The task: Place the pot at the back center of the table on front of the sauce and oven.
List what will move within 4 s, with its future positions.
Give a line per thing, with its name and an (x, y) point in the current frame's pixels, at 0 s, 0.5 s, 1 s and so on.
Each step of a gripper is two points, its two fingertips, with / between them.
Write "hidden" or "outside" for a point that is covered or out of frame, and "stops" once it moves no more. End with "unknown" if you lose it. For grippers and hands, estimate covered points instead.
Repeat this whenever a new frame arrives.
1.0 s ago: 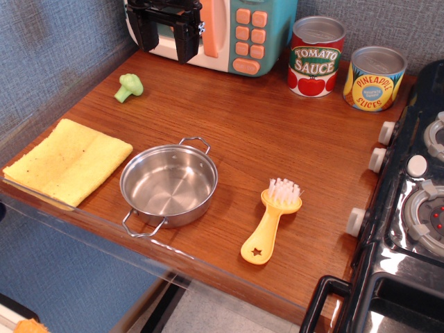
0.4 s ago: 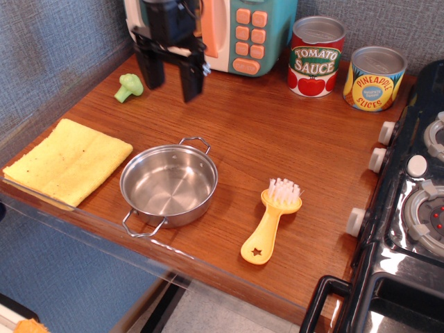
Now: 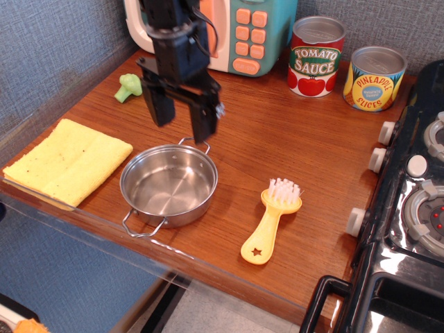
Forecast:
small silver pot: (169, 186) (169, 186) (169, 186) (166, 183) (163, 153) (185, 123) (214, 112) (228, 109) (229, 110)
black robot gripper: (163, 125)/(203, 142) (175, 171)/(217, 196) (187, 204)/(232, 230) (193, 203)/(212, 216) (191, 168)/(204, 181) (211, 137)/(222, 150) (236, 127)/(246, 139) (245, 119)/(261, 134) (238, 96)/(278, 113)

